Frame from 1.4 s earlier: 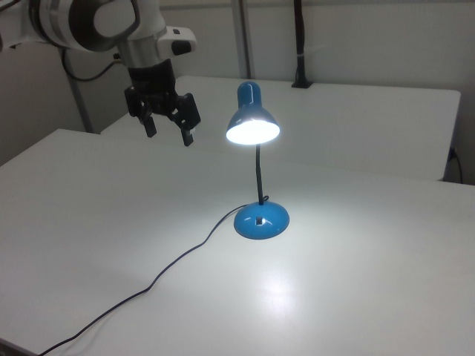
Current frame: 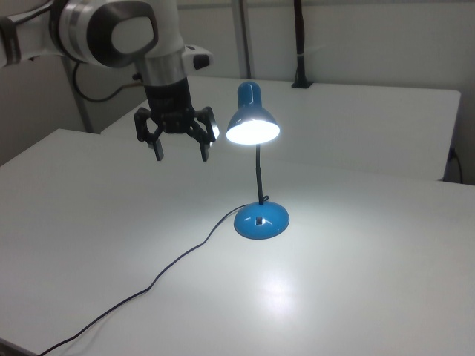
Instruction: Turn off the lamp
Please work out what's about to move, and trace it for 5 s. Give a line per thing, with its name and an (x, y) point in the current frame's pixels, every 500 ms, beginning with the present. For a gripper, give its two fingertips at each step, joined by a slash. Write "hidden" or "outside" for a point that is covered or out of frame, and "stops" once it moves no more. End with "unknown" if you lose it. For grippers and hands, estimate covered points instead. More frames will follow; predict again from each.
gripper: (205, 159)/(164, 159) (226, 192)/(201, 191) (241, 209)/(240, 209) (260, 219)/(260, 219) (261, 222)/(261, 221) (259, 223)/(258, 223) (260, 222)/(259, 222) (260, 225)/(259, 225) (257, 241)/(251, 240) (248, 200)/(209, 193) (193, 159)/(155, 153)

